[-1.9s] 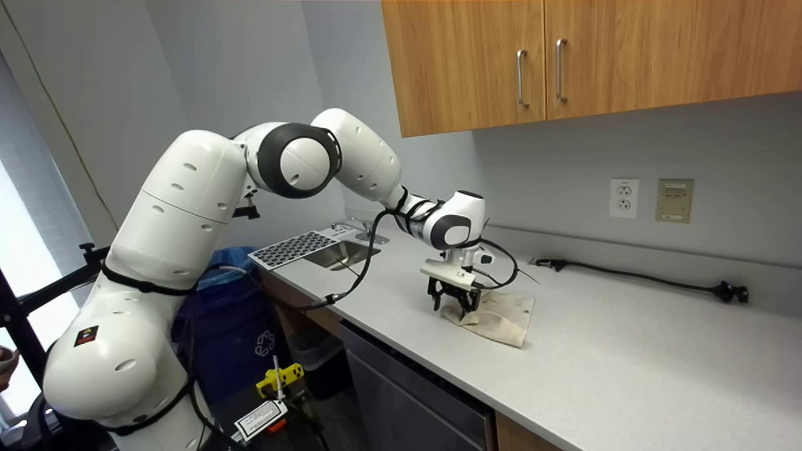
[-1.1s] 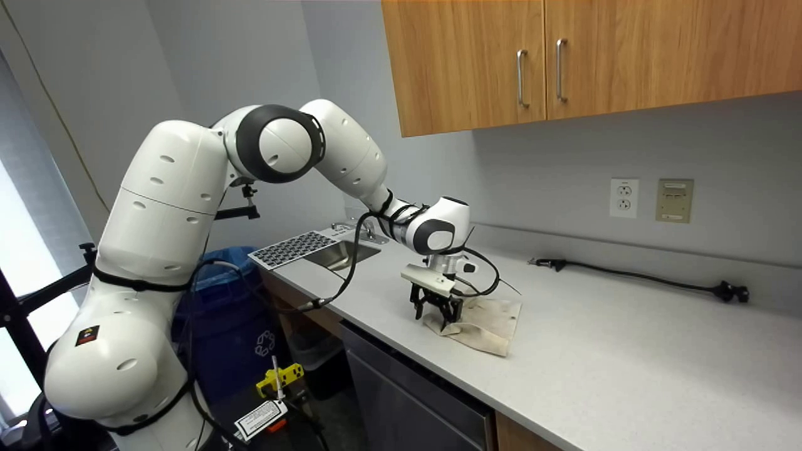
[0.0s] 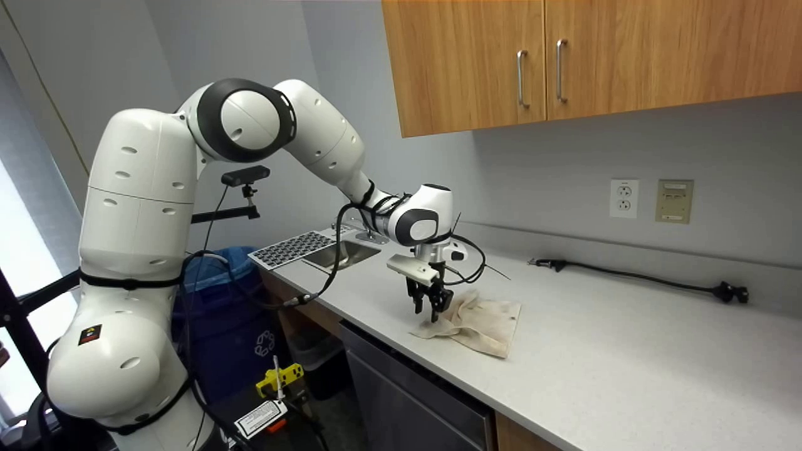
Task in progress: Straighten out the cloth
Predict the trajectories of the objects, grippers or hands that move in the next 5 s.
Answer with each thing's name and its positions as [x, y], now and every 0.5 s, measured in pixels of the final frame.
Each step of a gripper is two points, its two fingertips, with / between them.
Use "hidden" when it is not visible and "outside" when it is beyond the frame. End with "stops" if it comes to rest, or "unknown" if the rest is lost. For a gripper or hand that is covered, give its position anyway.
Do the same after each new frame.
gripper: [435, 321]/[419, 313] [431, 325]/[430, 324] [426, 331]/[425, 331] [416, 328]/[415, 328] [408, 326]/[408, 326] [407, 327]/[407, 327] [415, 328]/[415, 328] [446, 308]/[446, 308] [487, 300]/[486, 300] [505, 304]/[505, 304] [516, 310]/[516, 309]

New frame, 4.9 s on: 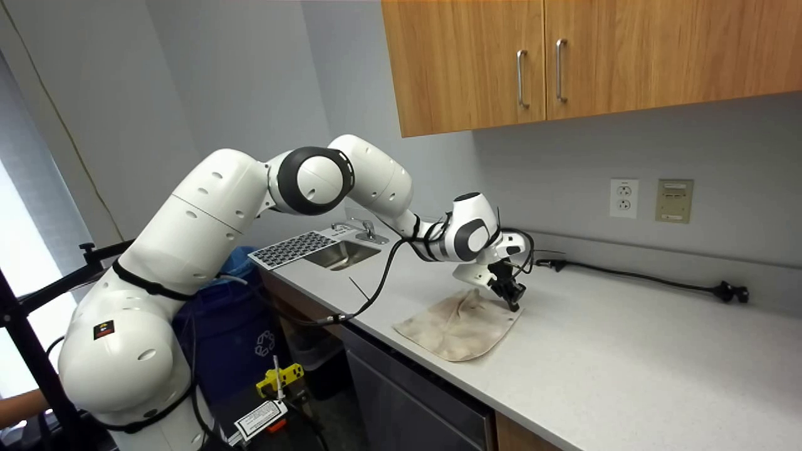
stained beige cloth: [460, 326] [465, 326] [469, 326] [474, 327] stops
gripper: [515, 309]/[515, 309] [527, 311]/[526, 311] [545, 319]/[545, 319] [548, 320]/[548, 319] [550, 294]/[550, 294] [519, 262]/[518, 262] [484, 255]/[484, 255] [459, 257]/[456, 255] [451, 252]/[438, 244] [449, 248]/[431, 239] [446, 250]/[429, 240]

